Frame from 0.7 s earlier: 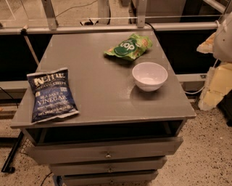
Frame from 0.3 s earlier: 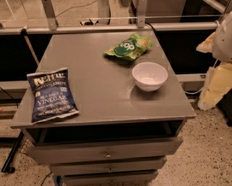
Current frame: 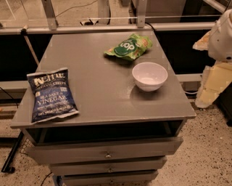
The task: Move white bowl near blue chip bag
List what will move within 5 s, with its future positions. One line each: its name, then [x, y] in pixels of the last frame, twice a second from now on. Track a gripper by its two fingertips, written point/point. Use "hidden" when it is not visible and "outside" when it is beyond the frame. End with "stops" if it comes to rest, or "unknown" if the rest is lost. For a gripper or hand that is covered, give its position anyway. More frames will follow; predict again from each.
white bowl: [150, 76] [150, 76] [150, 76] [150, 76] [150, 76] [150, 76] [144, 77] [142, 74] [134, 72] [118, 71] [96, 73]
robot gripper: [193, 47]/[200, 107] [168, 50]/[183, 105] [151, 55]/[172, 107] [144, 61]/[165, 109] [142, 69]/[159, 108] [143, 80]/[152, 102] [144, 85]/[145, 93] [143, 80]/[144, 88] [136, 77]/[138, 85] [123, 76]/[125, 84] [103, 78]/[107, 88]

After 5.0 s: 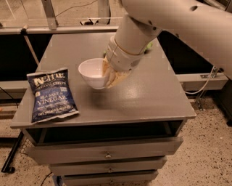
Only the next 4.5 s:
white bowl: [96, 73] [84, 80] [80, 83] [79, 84] [79, 84] [80, 85] stops
robot gripper: [103, 78]/[107, 88] [91, 85]/[95, 94] [86, 87]/[91, 96] [85, 88]/[90, 97] [85, 89]/[90, 98] [83, 88]/[93, 102] [76, 80]/[103, 108] [75, 71]/[114, 111] [87, 69]/[125, 110] [102, 67]/[138, 109]

